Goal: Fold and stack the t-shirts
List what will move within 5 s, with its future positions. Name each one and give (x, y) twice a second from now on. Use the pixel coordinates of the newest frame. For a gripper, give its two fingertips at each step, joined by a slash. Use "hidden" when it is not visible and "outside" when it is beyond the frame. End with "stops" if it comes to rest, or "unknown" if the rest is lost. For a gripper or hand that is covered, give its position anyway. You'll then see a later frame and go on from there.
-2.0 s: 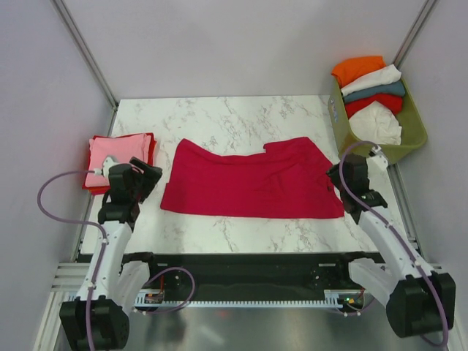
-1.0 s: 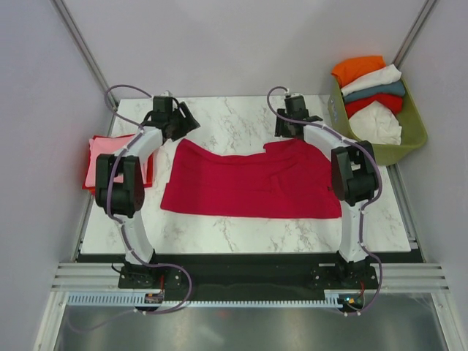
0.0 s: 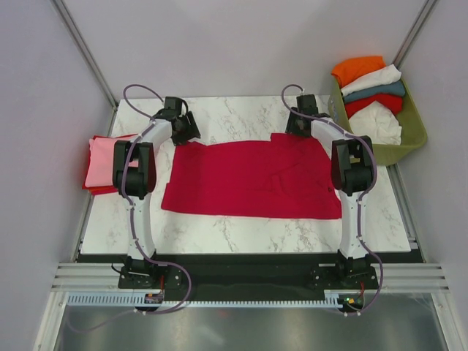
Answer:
robot's left gripper: (187, 143)/(199, 137) (177, 143)/(191, 136) (172, 138)/(185, 131) (170, 141)/(180, 136) (175, 140)/(179, 138) (174, 141)/(180, 138) (177, 140)/(177, 140) (176, 140)/(176, 140) (176, 140)/(176, 140) (171, 140)/(171, 140) (168, 148)/(168, 148)
robot's right gripper: (289, 132)/(299, 134) (286, 127)/(298, 130) (288, 121)/(299, 124) (291, 120)/(303, 124) (297, 123)/(309, 127) (305, 123)/(318, 127) (305, 130)/(309, 131) (307, 128)/(307, 128) (311, 130)/(311, 130) (315, 136)/(315, 136) (320, 144)/(320, 144)

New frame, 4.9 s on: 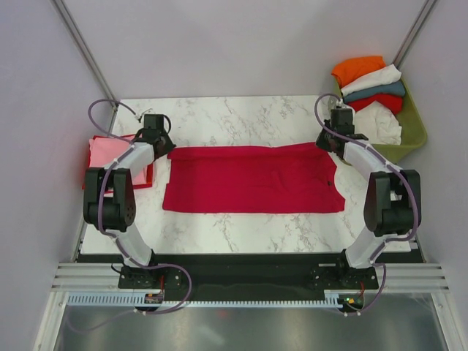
robot's left gripper: (168, 148)/(168, 148) (166, 149)/(166, 149) (167, 163)/(167, 163) (158, 164)/(171, 156) (176, 161)/(188, 154) (173, 165)/(184, 159) (174, 166)/(186, 160) (177, 165)/(189, 159) (177, 164)/(189, 158) (184, 165)/(196, 160) (185, 166)/(197, 161)
robot's right gripper: (319, 144)/(319, 144) (322, 153)/(322, 153) (324, 170)/(324, 170) (324, 160)/(335, 167) (299, 160)/(310, 164) (302, 179)/(302, 179) (296, 171)/(305, 173) (293, 169)/(299, 170) (290, 177)/(290, 177) (286, 189)/(296, 190) (276, 184)/(283, 184)

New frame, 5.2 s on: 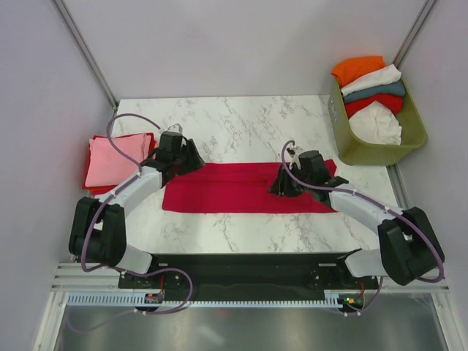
robot's left gripper: (192, 167)/(204, 163) (236, 179)/(248, 177) (256, 188)/(267, 186) (262, 191)/(267, 191) (263, 193)/(269, 192) (268, 190)/(270, 189) (272, 191)/(272, 191) (272, 199)/(272, 199) (270, 200)/(270, 200) stops
robot's right gripper: (268, 191)/(275, 191) (295, 177)/(304, 180) (303, 187)/(312, 190) (306, 194)/(307, 194) (307, 193)/(307, 193) (307, 194)/(307, 194) (310, 193)/(310, 193) (312, 199)/(312, 199) (308, 201)/(309, 201) (303, 197)/(311, 200) (299, 208)/(305, 211)

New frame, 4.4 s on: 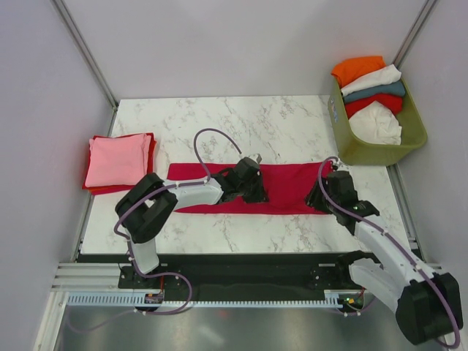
crimson t-shirt: (253, 189) (253, 189) (253, 189) (253, 189) (252, 188) (250, 185) (247, 177) (251, 181) (253, 183) (254, 179) (254, 175)
robot's left gripper: (268, 200)/(268, 200) (267, 202)/(267, 202) (256, 194)/(261, 194) (208, 164)/(208, 164) (195, 171)/(195, 171) (190, 173)/(190, 173) (195, 184)/(195, 184) (213, 207)/(213, 207) (233, 237)/(233, 237) (229, 218)/(229, 218) (219, 192)/(219, 192)
robot's right gripper: (304, 199)/(314, 202) (300, 204)/(306, 206) (304, 197)/(310, 199) (309, 195)/(309, 195) (307, 197)/(307, 197) (305, 188)/(305, 188) (299, 162)/(299, 162) (291, 144)/(291, 144) (276, 136)/(276, 136) (267, 129)/(267, 129) (262, 124)/(265, 125)

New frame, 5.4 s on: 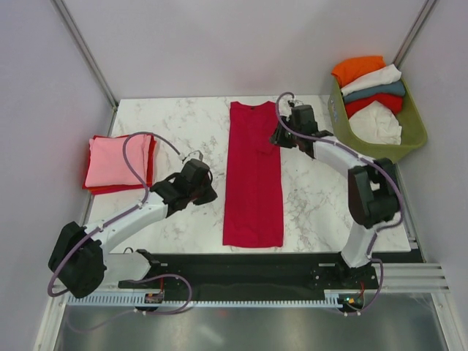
crimson t-shirt: (254, 175) (254, 175) (254, 175) (254, 175) (254, 175) (254, 175) (254, 173) (254, 163) (254, 154) (254, 147) (254, 146)
robot's left gripper: (216, 195)/(216, 195) (216, 223)/(220, 222) (218, 237)/(223, 236) (220, 242)/(225, 242) (220, 242)/(229, 240) (222, 240)/(228, 238) (225, 241)/(231, 239) (230, 229)/(230, 229) (231, 170)/(231, 170) (231, 150)/(231, 150) (225, 151)/(237, 142)
robot's right gripper: (270, 141)/(274, 142) (279, 208)/(286, 208) (279, 235)/(287, 236) (281, 243)/(283, 243) (282, 244)/(282, 244) (282, 244)/(282, 244) (282, 243)/(282, 243) (278, 224)/(278, 224) (279, 169)/(279, 169) (282, 153)/(282, 153) (276, 143)/(287, 147)

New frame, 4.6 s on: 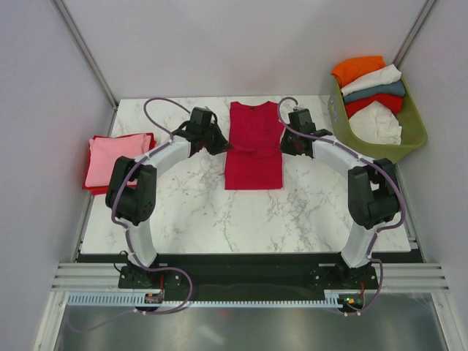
robot's left gripper: (232, 148)/(232, 148) (223, 151)/(236, 142) (214, 172)/(227, 165) (220, 180)/(230, 175) (221, 186)/(230, 182) (225, 188)/(230, 186) (227, 187)/(227, 187) (227, 187)/(227, 187) (227, 187)/(227, 187) (224, 178)/(224, 178) (223, 172)/(223, 172)
robot's right gripper: (281, 150)/(281, 150) (276, 143)/(287, 147) (276, 175)/(284, 177) (278, 181)/(280, 182) (278, 185)/(280, 186) (278, 185)/(281, 186) (278, 185)/(284, 186) (280, 186)/(285, 187) (278, 187)/(278, 187) (281, 179)/(281, 179) (288, 173)/(288, 173)

